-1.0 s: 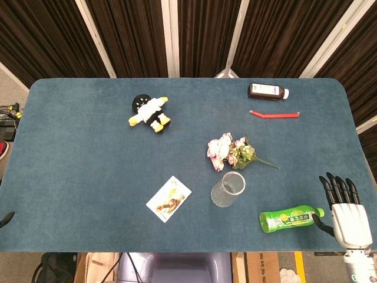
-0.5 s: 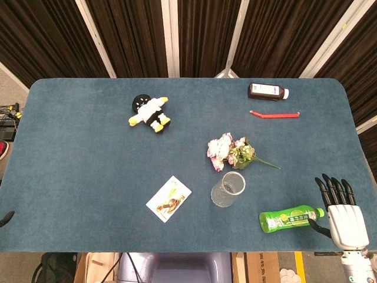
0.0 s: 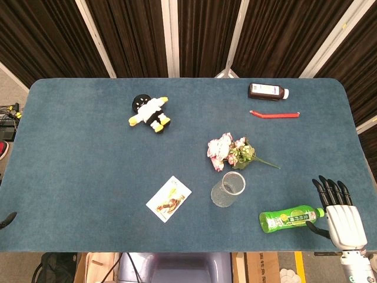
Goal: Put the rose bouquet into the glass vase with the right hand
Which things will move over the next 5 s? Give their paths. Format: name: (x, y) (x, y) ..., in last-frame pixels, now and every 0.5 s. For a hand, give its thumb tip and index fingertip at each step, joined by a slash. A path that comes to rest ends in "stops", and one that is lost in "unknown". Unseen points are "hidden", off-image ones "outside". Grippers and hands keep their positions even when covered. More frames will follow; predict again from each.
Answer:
pink and white rose bouquet: (233, 152) (233, 152) (233, 152) (233, 152) (233, 152) (233, 154) (232, 153) (229, 148) (244, 123) (269, 104) (269, 113)
left robot hand: (16, 213)/(1, 176) (15, 211)/(0, 176) (19, 210)/(3, 172) (17, 209)/(1, 173) (16, 209)/(0, 173) (18, 209)/(4, 172) (20, 209)/(7, 172) (22, 209)/(10, 173) (18, 208)/(4, 172) (11, 206)/(0, 172) (4, 203)/(0, 171)
right robot hand: (307, 222)/(313, 180) (302, 208)/(305, 164) (275, 182)/(272, 139) (245, 169)/(239, 129) (236, 167)/(231, 134) (233, 164)/(227, 136) (230, 160)/(226, 137) (227, 154)/(226, 133) (240, 131)/(243, 110) (260, 113)/(270, 96) (260, 131)/(273, 104)

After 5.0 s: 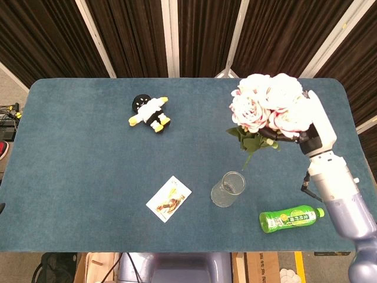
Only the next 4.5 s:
pink and white rose bouquet: (269, 113) (249, 134) (238, 136) (240, 138) (241, 145) (238, 158) (234, 169) (230, 178) stops
left robot hand: (4, 203)/(0, 171) (2, 203)/(0, 171) (1, 203)/(0, 171) (3, 204)/(0, 171) (6, 204)/(0, 171) (8, 204)/(0, 171) (8, 205)/(0, 171) (9, 205)/(0, 171) (10, 206)/(0, 172) (13, 207)/(0, 173)
right robot hand: (260, 131)/(273, 104) (242, 152)/(252, 122) (231, 151)/(240, 124) (233, 151)/(242, 125) (235, 158)/(242, 127) (233, 171)/(237, 134) (234, 183)/(231, 145) (243, 196)/(233, 154) (275, 202)/(275, 160) (310, 208)/(320, 170)

